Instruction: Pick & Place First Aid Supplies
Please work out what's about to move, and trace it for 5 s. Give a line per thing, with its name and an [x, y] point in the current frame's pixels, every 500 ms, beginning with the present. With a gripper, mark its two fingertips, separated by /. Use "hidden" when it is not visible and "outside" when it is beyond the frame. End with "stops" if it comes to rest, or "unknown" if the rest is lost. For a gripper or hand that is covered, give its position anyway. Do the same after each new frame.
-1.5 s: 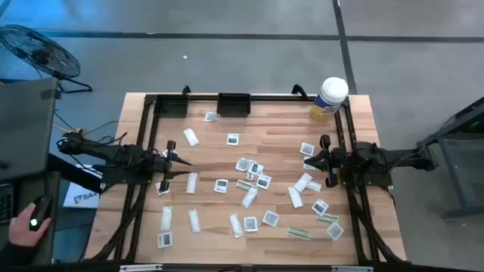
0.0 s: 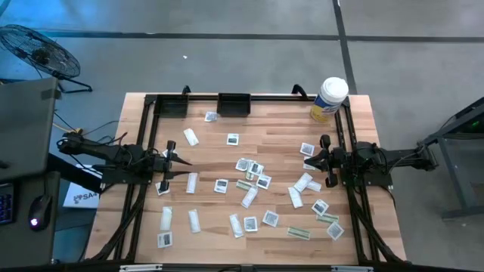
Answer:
robot's right gripper: [303, 162]/[303, 162] [303, 162]/[303, 162] [303, 161]/[303, 160] [307, 149]/[307, 148] [300, 147]/[300, 147] [286, 161]/[286, 161] [286, 193]/[286, 192] [294, 210]/[294, 205] [295, 212]/[295, 207] [296, 208]/[296, 204] [295, 207]/[294, 204]

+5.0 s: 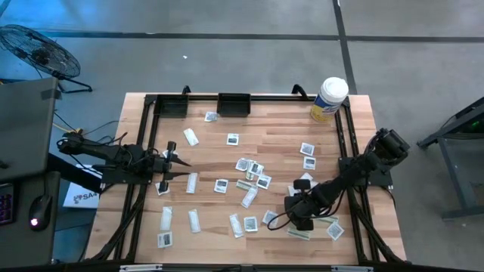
white wrapped bandage: [295, 196] hidden hidden hidden hidden hidden [234, 109] stops
robot's left gripper: [192, 168]/[190, 175] [185, 174]/[182, 181] [184, 173]/[182, 180] [192, 161]/[191, 168] [193, 152]/[193, 159] [193, 150]/[193, 156] [193, 150]/[193, 156] [193, 150]/[193, 156] [192, 149]/[193, 155] [191, 145]/[192, 151] [190, 143]/[191, 149]
robot's right gripper: [295, 207]/[294, 204] [294, 206]/[294, 205] [279, 207]/[279, 207] [256, 172]/[256, 172] [237, 125]/[237, 125] [234, 102]/[234, 102] [233, 101]/[235, 101] [242, 121]/[247, 118] [281, 164]/[285, 159] [302, 192]/[305, 188] [299, 191]/[302, 186]

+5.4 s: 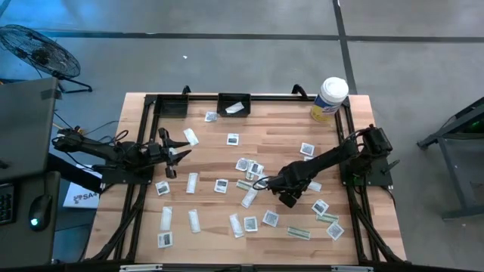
white wrapped bandage: [303, 182] hidden hidden hidden hidden hidden hidden [237, 108] stops
white wrapped bandage: [311, 185] [310, 184] [305, 184] [298, 184] [292, 183] stops
robot's left gripper: [190, 145]/[192, 151] [191, 150]/[192, 157] [194, 162]/[193, 169] [203, 166]/[202, 172] [217, 164]/[217, 171] [215, 156]/[216, 163] stops
robot's right gripper: [298, 190]/[301, 185] [299, 188]/[299, 188] [287, 191]/[287, 191] [271, 188]/[271, 188] [259, 166]/[259, 166] [242, 126]/[242, 126] [242, 106]/[242, 106] [241, 105]/[241, 105] [233, 101]/[237, 101] [255, 145]/[260, 141] [278, 185]/[284, 182]

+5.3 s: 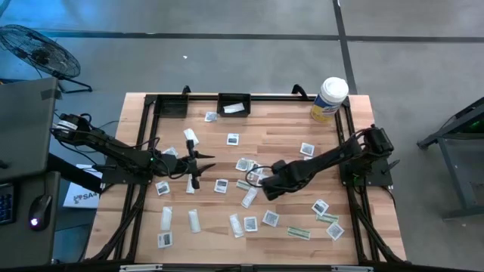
robot's right gripper: [281, 186]/[287, 183] [280, 188]/[285, 185] [283, 188]/[283, 188] [279, 187]/[279, 187] [262, 171]/[262, 171] [236, 117]/[236, 117] [244, 101]/[244, 101] [245, 103]/[245, 103] [246, 103]/[246, 103] [245, 104]/[246, 103] [235, 101]/[238, 101]

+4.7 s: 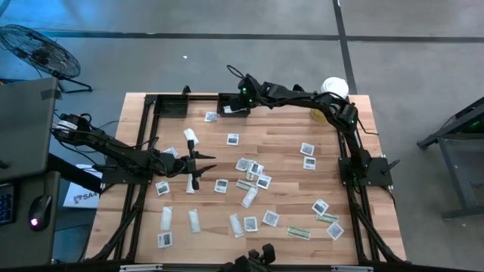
green-printed wrapped bandage: [299, 233] [299, 233] [299, 233] [299, 233] [299, 233] [299, 233] [298, 232] [296, 233] [284, 209] hidden hidden
robot's right gripper: [240, 101]/[243, 101] [239, 117]/[242, 115] [263, 179]/[267, 176] [287, 226]/[291, 226] [290, 230]/[294, 230] [289, 233]/[293, 233] [287, 233]/[291, 232] [289, 232]/[289, 232] [281, 206]/[281, 206] [239, 135]/[239, 135] [236, 103]/[236, 103]

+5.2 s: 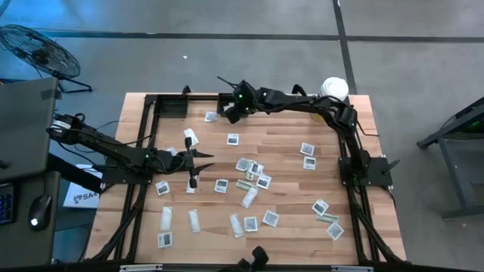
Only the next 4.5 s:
robot's right gripper: [236, 107]/[236, 107] [236, 107]/[239, 105] [251, 139]/[256, 135] [297, 206]/[304, 204] [313, 213]/[320, 212] [311, 202]/[317, 202] [307, 199]/[314, 199] [315, 215]/[322, 215] [316, 218]/[319, 218] [313, 217]/[313, 217]

